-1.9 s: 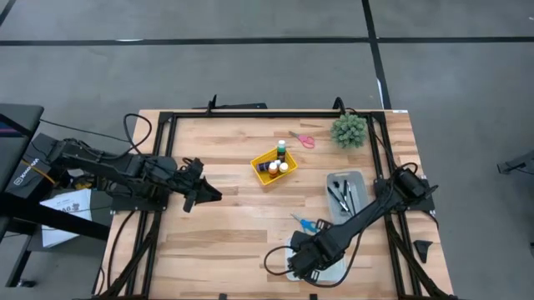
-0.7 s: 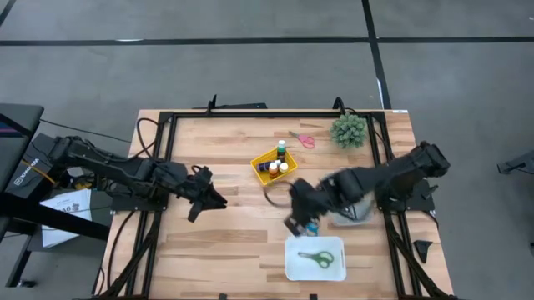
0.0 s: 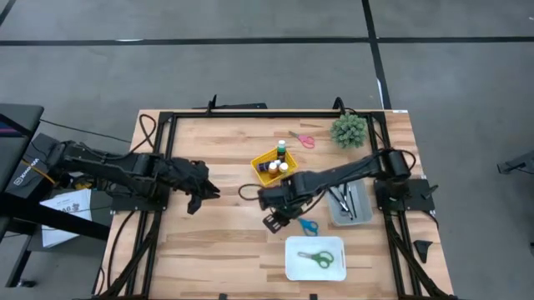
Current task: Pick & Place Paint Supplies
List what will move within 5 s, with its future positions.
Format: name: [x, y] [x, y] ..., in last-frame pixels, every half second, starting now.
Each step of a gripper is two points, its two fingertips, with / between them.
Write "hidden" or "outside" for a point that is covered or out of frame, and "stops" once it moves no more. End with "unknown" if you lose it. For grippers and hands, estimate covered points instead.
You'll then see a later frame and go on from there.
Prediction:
robot's right gripper: [282, 223]/[286, 219] [287, 222]/[291, 218] [290, 216]/[294, 212] [292, 216]/[296, 212] [288, 215]/[293, 210] [292, 217]/[297, 213] [296, 218]/[297, 217] [297, 217]/[297, 217] [296, 216]/[296, 216] [290, 207]/[290, 207] [297, 231]/[297, 231]

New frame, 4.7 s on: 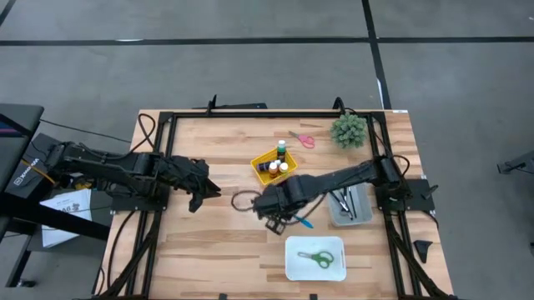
blue scissors: [301, 219] [310, 231] [318, 244] [324, 253] [322, 253] [316, 263] [309, 266] stops
robot's left gripper: [221, 191]/[221, 195] [220, 195]/[220, 199] [220, 196]/[221, 199] [221, 195]/[221, 199] [222, 195]/[222, 198] [222, 194]/[223, 198] [223, 193]/[223, 197] [224, 188]/[224, 192] [225, 182]/[226, 186] [230, 162]/[232, 165] [230, 156]/[232, 159]
robot's right gripper: [285, 210]/[285, 210] [302, 243]/[302, 243] [302, 248]/[302, 248] [305, 251]/[305, 251] [305, 250]/[305, 250] [306, 255]/[307, 249] [302, 225]/[305, 219] [298, 165]/[303, 161] [300, 135]/[304, 133] [307, 135]/[310, 131] [310, 138]/[313, 135]

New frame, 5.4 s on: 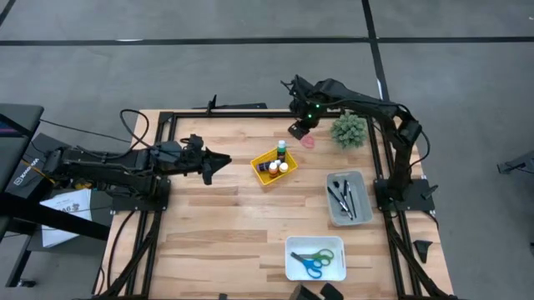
pink scissors: [304, 139] [304, 139] [304, 139] [304, 139] hidden hidden hidden hidden hidden [305, 172] [311, 224]
robot's right gripper: [298, 135]/[301, 132] [295, 145]/[299, 142] [301, 142]/[305, 140] [301, 145]/[305, 144] [300, 148]/[304, 146] [300, 148]/[304, 146] [302, 149]/[302, 149] [303, 139]/[303, 138] [302, 136]/[302, 136] [303, 176]/[303, 176] [313, 232]/[313, 232]

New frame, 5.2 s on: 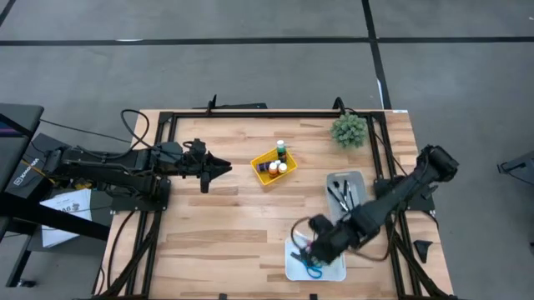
pink scissors: [312, 246] [319, 263] [320, 260] [321, 261] hidden hidden [322, 262] stops
robot's right gripper: [313, 253]/[313, 253] [327, 272]/[327, 272] [320, 264]/[320, 264] [324, 264]/[324, 264] [324, 265]/[324, 264] [325, 263]/[327, 260] [327, 239]/[328, 236] [331, 201]/[333, 199] [325, 203]/[327, 201] [263, 194]/[264, 192] [265, 162]/[265, 159]

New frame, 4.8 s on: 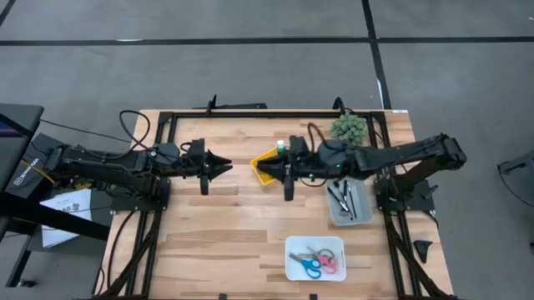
robot's left gripper: [232, 162]/[233, 166] [231, 183]/[231, 186] [227, 192]/[227, 192] [219, 192]/[219, 193] [213, 191]/[213, 191] [208, 190]/[208, 190] [209, 186]/[209, 186] [210, 178]/[210, 178] [214, 178]/[214, 178] stops
robot's right gripper: [257, 168]/[258, 165] [273, 150]/[274, 148] [276, 138]/[277, 137] [277, 134]/[278, 133] [277, 129]/[279, 128] [277, 130]/[279, 129] [277, 134]/[278, 133] [276, 141]/[277, 140] [292, 112]/[293, 109] [295, 148]/[295, 145] [317, 177]/[316, 174]

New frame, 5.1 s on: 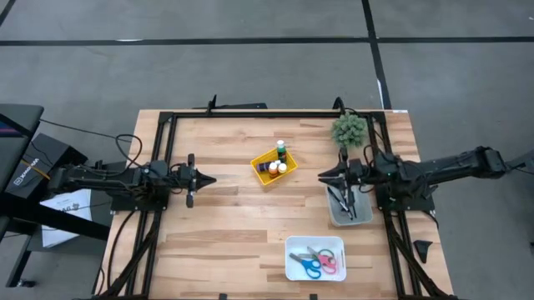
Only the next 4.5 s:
robot's right gripper: [318, 178]/[318, 175] [324, 184]/[323, 181] [330, 181]/[330, 178] [336, 176]/[336, 173] stops

